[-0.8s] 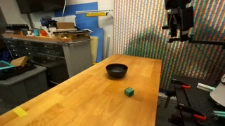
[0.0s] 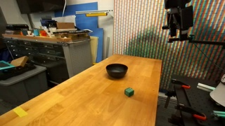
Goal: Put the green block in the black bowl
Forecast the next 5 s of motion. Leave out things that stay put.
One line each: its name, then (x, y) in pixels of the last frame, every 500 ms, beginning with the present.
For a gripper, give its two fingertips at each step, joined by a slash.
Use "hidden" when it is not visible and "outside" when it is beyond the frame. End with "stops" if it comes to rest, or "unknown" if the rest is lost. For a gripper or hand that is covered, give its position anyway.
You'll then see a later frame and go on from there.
gripper: (173, 36)/(182, 40) (171, 39)/(179, 43) (154, 50)/(152, 55) (142, 63)/(130, 67) (140, 73)/(126, 76) (140, 81)/(127, 85) (139, 84)/(127, 89) (135, 87)/(124, 90) (131, 93)/(124, 96) (129, 94)/(123, 96) (129, 90)/(124, 92)

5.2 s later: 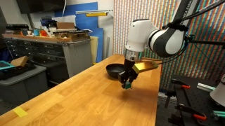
green block: (127, 85) (126, 71) (125, 62) (124, 59) (123, 61) (121, 65) (120, 67) hidden hidden hidden hidden
gripper: (129, 86)/(123, 88) (128, 73)/(122, 74) (127, 61)/(121, 62) (126, 60)/(122, 61) (124, 61)/(120, 61) (121, 63)/(116, 64) (120, 68)/(116, 69) (120, 65)/(110, 66) (120, 57)/(111, 58) (128, 46)/(120, 49) (128, 39)/(122, 43)

